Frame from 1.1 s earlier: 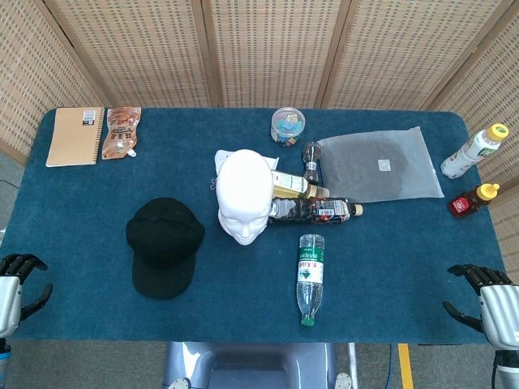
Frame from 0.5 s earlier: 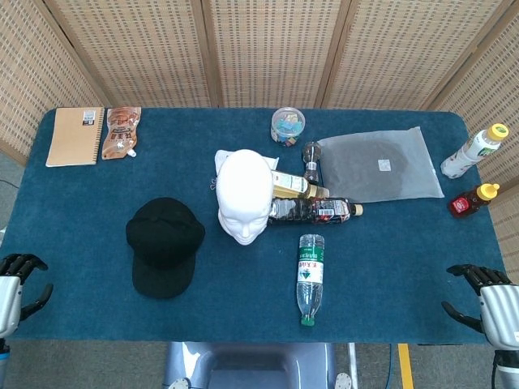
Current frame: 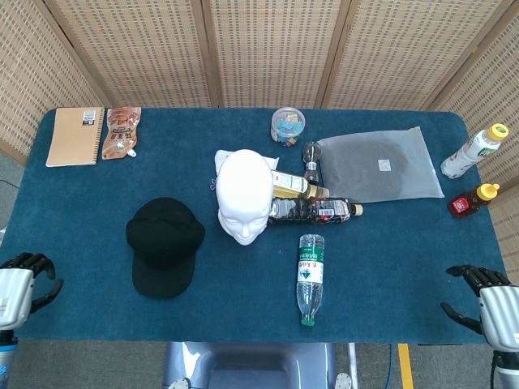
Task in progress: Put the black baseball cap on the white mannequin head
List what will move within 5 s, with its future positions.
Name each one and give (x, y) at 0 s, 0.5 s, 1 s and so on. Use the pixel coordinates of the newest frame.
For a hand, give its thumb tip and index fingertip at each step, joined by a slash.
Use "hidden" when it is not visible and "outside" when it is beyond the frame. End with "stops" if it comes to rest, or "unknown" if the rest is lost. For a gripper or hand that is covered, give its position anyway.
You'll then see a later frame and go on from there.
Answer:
black baseball cap: (165, 246) (165, 246) (165, 246) (165, 244) (167, 239) (172, 218) (177, 202) (178, 193) (173, 185) (166, 165) (179, 140)
left robot hand: (62, 280)/(53, 277) (108, 291)/(99, 285) (143, 301)/(137, 291) (157, 296)/(152, 286) (161, 290)/(156, 280) (166, 265)/(160, 253) (171, 239)/(165, 227) (173, 224)/(168, 211) (167, 215)/(162, 202) (156, 201)/(152, 186) (163, 184)/(163, 164)
right robot hand: (441, 303)/(446, 271) (448, 306)/(453, 274) (453, 307)/(459, 275) (459, 309)/(467, 276) (464, 309)/(473, 277) (468, 309)/(478, 277) (471, 308)/(481, 276) (471, 308)/(481, 275) (470, 307)/(480, 275) stops

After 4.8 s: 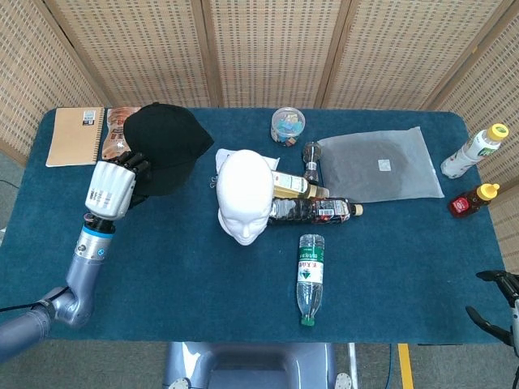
black baseball cap: (165, 148) (200, 128) (247, 142) (252, 163) (246, 181) (243, 189) (240, 193) (240, 199) (240, 204) stops
left robot hand: (152, 190)/(149, 171) (181, 176)/(183, 154) (221, 190)/(226, 164) (226, 208)/(234, 184) (221, 227)/(228, 205) (222, 234)/(230, 213) (219, 238)/(228, 217) (212, 241)/(222, 218) (192, 249)/(207, 222) (154, 258)/(166, 226) (94, 272)/(94, 238)
right robot hand: (466, 307)/(476, 275) (468, 308)/(478, 276) (474, 308)/(484, 276) (474, 308)/(485, 276) (473, 309)/(484, 277) (473, 309)/(483, 277) (472, 308)/(482, 277) (472, 308)/(482, 276) (470, 307)/(480, 275) (467, 306)/(476, 273) (457, 304)/(464, 272)

